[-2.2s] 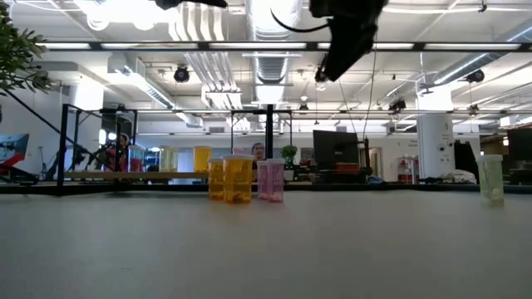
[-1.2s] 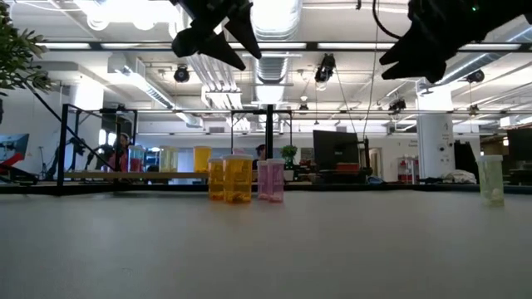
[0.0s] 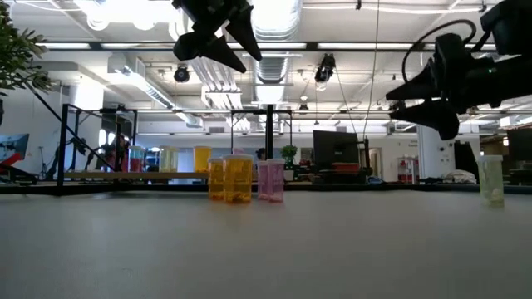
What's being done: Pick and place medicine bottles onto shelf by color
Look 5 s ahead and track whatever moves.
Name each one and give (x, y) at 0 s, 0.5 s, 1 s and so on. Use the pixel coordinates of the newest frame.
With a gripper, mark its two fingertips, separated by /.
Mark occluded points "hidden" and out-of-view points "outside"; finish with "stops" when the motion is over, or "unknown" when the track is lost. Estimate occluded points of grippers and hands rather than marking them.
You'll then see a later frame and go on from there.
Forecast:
robot's left gripper: (244, 70)/(257, 60) (240, 91)/(254, 82) (229, 123)/(244, 117) (211, 129)/(225, 124) (204, 134)/(225, 130) (209, 156)/(232, 155) (209, 166)/(228, 167) (213, 150)/(231, 148) (213, 132)/(225, 129) (202, 144)/(221, 140) (206, 163)/(225, 163)

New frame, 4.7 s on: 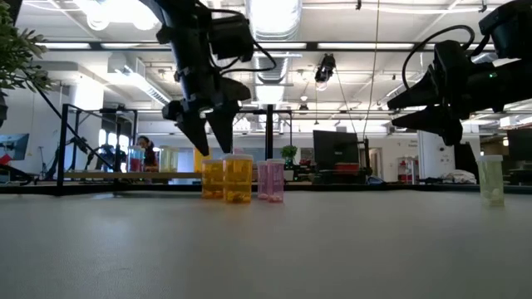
orange pill bottle: (213, 179) (213, 179) (216, 176) (214, 142) (204, 149) (201, 153) (198, 157) stops
robot's left gripper: (205, 152)/(224, 150) (206, 165)/(224, 165) (210, 161)/(224, 160) (209, 132)/(220, 129) (199, 138)/(209, 138) (195, 147)/(206, 147) (192, 149)/(203, 149) (190, 149)/(203, 149) (193, 139)/(207, 138) (213, 112)/(224, 109) (240, 106)/(246, 103)

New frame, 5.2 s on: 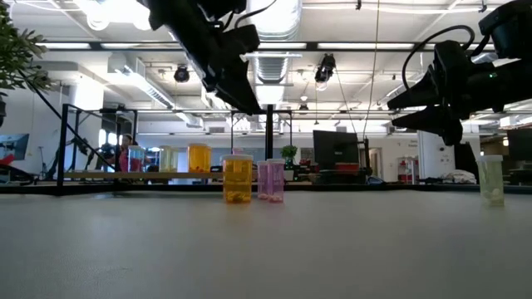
pink pill bottle: (264, 179) (264, 179) (264, 179) (264, 179) (264, 179) (264, 179) (264, 179) (263, 171) (251, 155) (241, 151) (234, 156)
robot's left gripper: (250, 112)/(255, 109) (257, 129)/(263, 127) (258, 150)/(264, 150) (253, 158)/(261, 157) (253, 160)/(261, 158) (258, 166)/(266, 165) (260, 165)/(266, 164) (261, 163)/(264, 163) (246, 137)/(251, 135) (231, 137)/(236, 136) (230, 143)/(235, 143)

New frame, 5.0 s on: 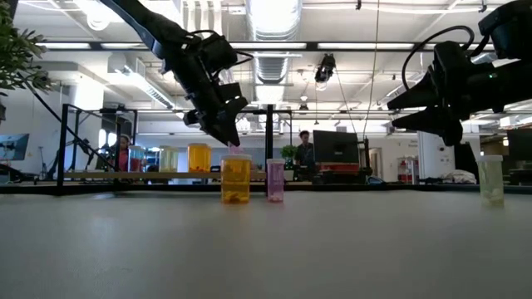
robot's left gripper: (230, 143)/(235, 143) (229, 147)/(234, 146) (231, 148)/(236, 147) (230, 147)/(238, 147) (233, 136)/(242, 135) (240, 111)/(247, 108) (244, 107)/(249, 102) (235, 127)/(238, 121) (234, 142)/(236, 136) (238, 159)/(243, 158) (238, 166)/(241, 166)

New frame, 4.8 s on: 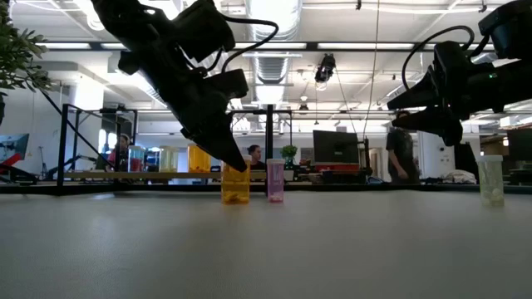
orange pill bottle: (235, 179) (237, 175) (232, 179) (230, 179) (229, 179) (229, 177) (226, 166) (204, 142) (190, 151) (191, 154) (193, 155)
robot's left gripper: (237, 166)/(241, 166) (239, 162)/(242, 161) (219, 129)/(224, 127) (222, 146)/(228, 144) (228, 167)/(234, 169) (232, 168)/(236, 169) (235, 152)/(240, 152) (204, 133)/(212, 134) (187, 142)/(197, 144) (187, 148)/(198, 150) (188, 148)/(199, 150)

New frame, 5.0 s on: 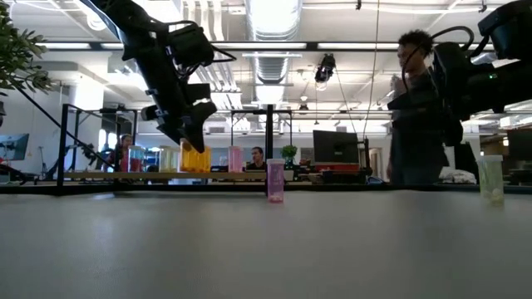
pink pill bottle: (275, 180) (275, 180) (275, 180) (275, 180) (275, 180) (275, 180) (275, 180) (275, 180) (269, 167) (238, 140) (234, 155)
robot's left gripper: (188, 148)/(199, 150) (190, 146)/(203, 148) (203, 121)/(214, 122) (245, 104)/(251, 104) (266, 130)/(271, 128) (275, 153)/(281, 154) (275, 162)/(280, 163) (276, 162)/(279, 163) (270, 149)/(273, 149) (237, 127)/(241, 127) (233, 142)/(237, 143)

